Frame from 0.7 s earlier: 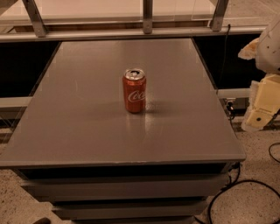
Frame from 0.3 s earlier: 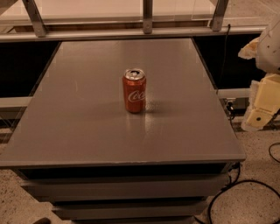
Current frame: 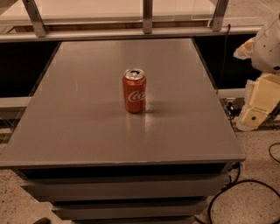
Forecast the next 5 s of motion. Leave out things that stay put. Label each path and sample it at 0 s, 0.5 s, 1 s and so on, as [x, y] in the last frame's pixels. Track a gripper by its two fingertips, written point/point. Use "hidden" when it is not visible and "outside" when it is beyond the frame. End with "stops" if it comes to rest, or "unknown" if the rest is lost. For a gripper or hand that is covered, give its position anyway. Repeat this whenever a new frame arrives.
red Coca-Cola can: [134, 91] [134, 91] [134, 91] [134, 91] [134, 91] [131, 91] [128, 91] stops
robot gripper with cream fingers: [243, 128]/[236, 55] [219, 128]/[210, 60] [196, 130]/[189, 63] [174, 132]/[172, 66] [152, 133]/[154, 69] [139, 134]/[142, 70] [126, 134]/[129, 71] [115, 133]/[118, 71] [106, 131]/[110, 68] [112, 131]/[117, 69] [118, 124]/[122, 63]

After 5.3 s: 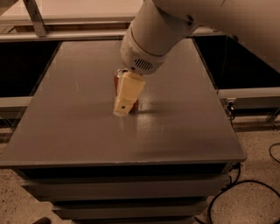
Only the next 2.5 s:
red Coca-Cola can: [126, 91] [126, 91] [126, 91] [126, 91] [125, 91] [122, 86]
robot gripper with cream fingers: [120, 114]/[124, 55] [119, 106]/[123, 50] [119, 102]/[122, 54] [119, 100]/[121, 63] [120, 98]/[120, 71] [117, 95]/[116, 68]

